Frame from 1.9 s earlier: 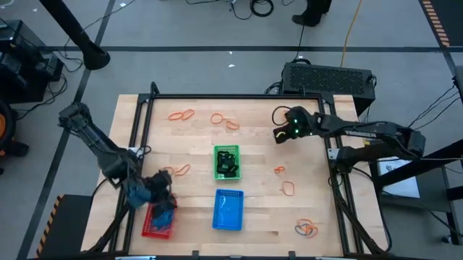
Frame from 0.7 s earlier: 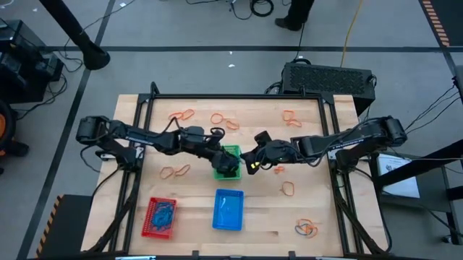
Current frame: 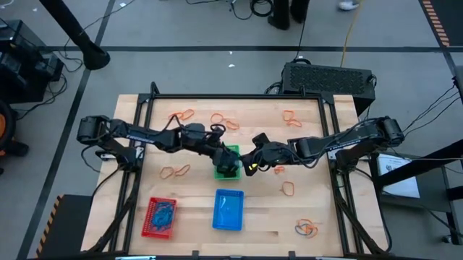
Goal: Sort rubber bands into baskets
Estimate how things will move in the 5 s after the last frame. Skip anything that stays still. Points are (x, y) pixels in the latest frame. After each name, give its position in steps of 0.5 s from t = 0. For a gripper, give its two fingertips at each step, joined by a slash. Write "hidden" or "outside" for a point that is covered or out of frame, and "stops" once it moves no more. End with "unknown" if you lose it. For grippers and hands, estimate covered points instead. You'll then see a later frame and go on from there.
robot's left gripper: (238, 155)/(240, 159) (238, 157)/(238, 157) (232, 170)/(232, 170) (186, 202)/(186, 202) (166, 223)/(166, 223) (163, 211)/(164, 213) (160, 209)/(161, 219) (155, 214)/(157, 224) (154, 210)/(156, 220) (163, 207)/(166, 217) (185, 216)/(184, 227)
robot's right gripper: (240, 158)/(240, 158) (240, 156)/(240, 156) (240, 166)/(243, 163) (259, 195)/(261, 190) (278, 218)/(279, 211) (281, 224)/(282, 216) (283, 227)/(283, 219) (294, 233)/(295, 225) (301, 236)/(301, 228) (302, 233)/(302, 233) (303, 234)/(303, 234)

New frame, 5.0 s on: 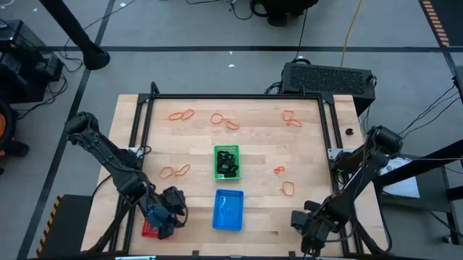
blue rubber band: hidden hidden hidden hidden hidden (279, 234) (273, 229) (259, 234) (257, 232) (254, 230) (252, 228)
robot's left gripper: (185, 216)/(184, 227) (190, 218)/(190, 229) (211, 213)/(209, 224) (214, 213)/(211, 225) (217, 223)/(214, 234) (220, 220)/(217, 230) (231, 212)/(228, 223) (258, 225)/(251, 237) (261, 221)/(254, 232) (256, 229)/(256, 229) (256, 228)/(256, 228)
robot's right gripper: (303, 234)/(303, 234) (302, 220)/(302, 220) (292, 225)/(292, 225) (297, 230)/(297, 230) (283, 245)/(283, 245) (281, 238)/(281, 238) (276, 233)/(276, 233) (262, 236)/(262, 236) (257, 229)/(257, 229) stops

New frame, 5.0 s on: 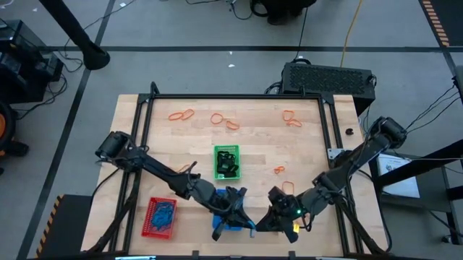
blue rubber band: (252, 228) (220, 204) hidden hidden hidden hidden (163, 215) stops
twisted orange rubber band: hidden (292, 231) (292, 231) (292, 231) (292, 231) (292, 231) hidden hidden hidden hidden (269, 225)
robot's left gripper: (256, 228)/(256, 228) (215, 213)/(215, 213) (168, 224)/(168, 224) (158, 223)/(158, 223) (156, 219)/(159, 225) (172, 218)/(175, 227) (224, 209)/(224, 217) (246, 210)/(245, 219) (245, 210)/(244, 219) (250, 221)/(248, 229) (265, 220)/(264, 225)
robot's right gripper: (257, 230)/(256, 229) (269, 209)/(271, 205) (280, 191)/(283, 186) (277, 184)/(279, 180) (278, 187)/(281, 183) (282, 203)/(285, 199) (291, 230)/(294, 226) (289, 233)/(293, 229) (285, 230)/(286, 230) (275, 225)/(275, 225) (266, 225)/(266, 225)

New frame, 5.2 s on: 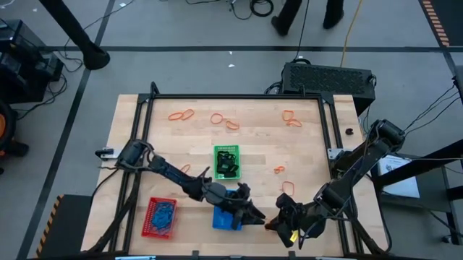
twisted orange rubber band: (268, 226) (265, 224) (264, 223) (262, 220) hidden hidden hidden hidden (233, 213) stops
orange rubber band: hidden hidden hidden hidden hidden hidden (302, 217) hidden hidden hidden (271, 211)
robot's left gripper: (265, 219)/(264, 224) (265, 219)/(264, 225) (265, 220)/(265, 222) (265, 220)/(265, 220) (235, 214)/(235, 215) (228, 208)/(228, 208) (229, 205)/(229, 210) (233, 210)/(231, 218) (230, 196)/(229, 206) (233, 188)/(233, 197) (244, 200)/(241, 209)
robot's right gripper: (266, 227)/(266, 227) (263, 224)/(263, 224) (263, 224)/(263, 224) (264, 223)/(264, 222) (281, 219)/(282, 213) (290, 199)/(292, 193) (283, 184)/(286, 179) (292, 206)/(297, 203) (300, 212)/(304, 208) (303, 214)/(306, 211) (288, 209)/(288, 209)

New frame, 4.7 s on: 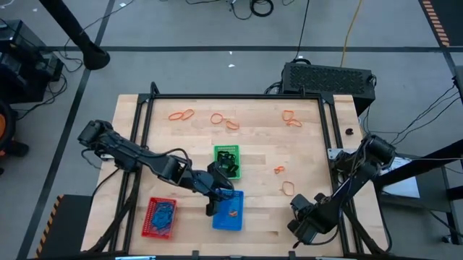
orange rubber band: hidden (271, 211) (252, 204) (241, 198) (240, 197) (237, 200) (234, 204) (231, 209) (230, 213) stops
robot's left gripper: (233, 189)/(234, 198) (242, 198)/(239, 206) (242, 198)/(240, 205) (242, 198)/(240, 205) (242, 200)/(242, 200) (234, 208)/(234, 208) (226, 205)/(226, 205) (228, 208)/(229, 210) (225, 204)/(227, 208) (196, 172)/(198, 176) (180, 163)/(183, 166)
robot's right gripper: (304, 214)/(304, 214) (275, 207)/(275, 207) (249, 201)/(249, 201) (244, 194)/(244, 194) (244, 196)/(244, 196) (252, 197)/(255, 192) (254, 194)/(258, 187) (255, 191)/(259, 183) (256, 192)/(259, 184) (254, 194)/(257, 188) (251, 196)/(255, 191)

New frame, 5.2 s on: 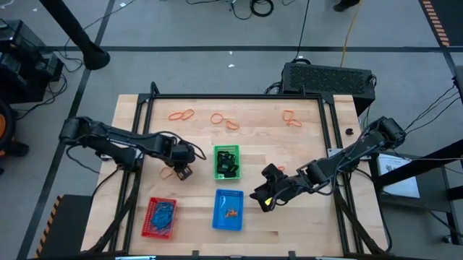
orange rubber band: hidden (182, 170) (182, 170) hidden (230, 210) (234, 216) stops
robot's left gripper: (181, 163)/(184, 167) (184, 164)/(187, 168) (186, 167)/(186, 167) (211, 177)/(211, 177) (232, 203)/(232, 203) (238, 214)/(238, 214) (232, 207)/(233, 210) (231, 195)/(233, 200) (209, 142)/(213, 147) (183, 110)/(186, 113) (185, 115)/(189, 118)
robot's right gripper: (251, 196)/(255, 191) (251, 197)/(255, 192) (252, 201)/(255, 196) (252, 201)/(255, 195) (249, 195)/(252, 188) (250, 202)/(252, 195) (263, 180)/(265, 175) (271, 174)/(272, 168) (258, 147)/(259, 142) (246, 129)/(249, 125) (241, 116)/(244, 112)

